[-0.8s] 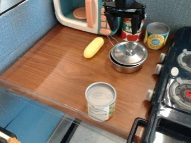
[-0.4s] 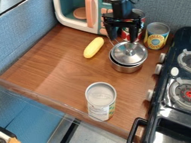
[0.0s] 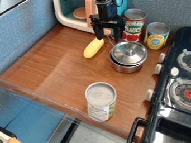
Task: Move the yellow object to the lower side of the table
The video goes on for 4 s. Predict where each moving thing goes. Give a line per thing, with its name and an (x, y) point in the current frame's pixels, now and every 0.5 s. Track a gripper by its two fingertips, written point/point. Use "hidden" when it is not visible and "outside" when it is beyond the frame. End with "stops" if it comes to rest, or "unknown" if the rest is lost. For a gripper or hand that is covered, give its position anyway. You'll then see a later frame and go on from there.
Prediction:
yellow toy corn cob: (94, 47) (94, 48) (94, 48) (93, 49) (87, 44) (73, 54) (70, 65) (70, 72) (70, 77)
black robot gripper: (100, 40)/(117, 42) (95, 44)/(111, 47) (91, 49)/(105, 52) (86, 53)/(99, 56) (80, 48)/(93, 51) (67, 58)/(81, 61) (63, 67)/(78, 71) (62, 73)/(79, 79) (62, 77)/(79, 83)

